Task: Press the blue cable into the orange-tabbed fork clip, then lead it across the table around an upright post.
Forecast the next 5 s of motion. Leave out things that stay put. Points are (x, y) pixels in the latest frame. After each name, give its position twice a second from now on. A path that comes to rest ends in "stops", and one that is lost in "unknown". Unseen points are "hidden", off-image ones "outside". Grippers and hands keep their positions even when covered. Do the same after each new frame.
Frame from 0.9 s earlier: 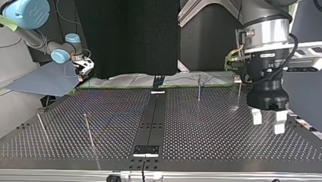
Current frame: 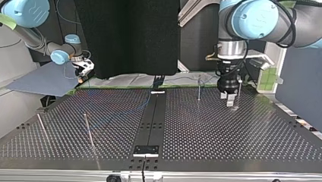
robot's left gripper: (228, 101) (225, 100) (219, 100) (212, 94) (208, 82) (206, 77) (205, 78) (198, 75) (193, 73) stops

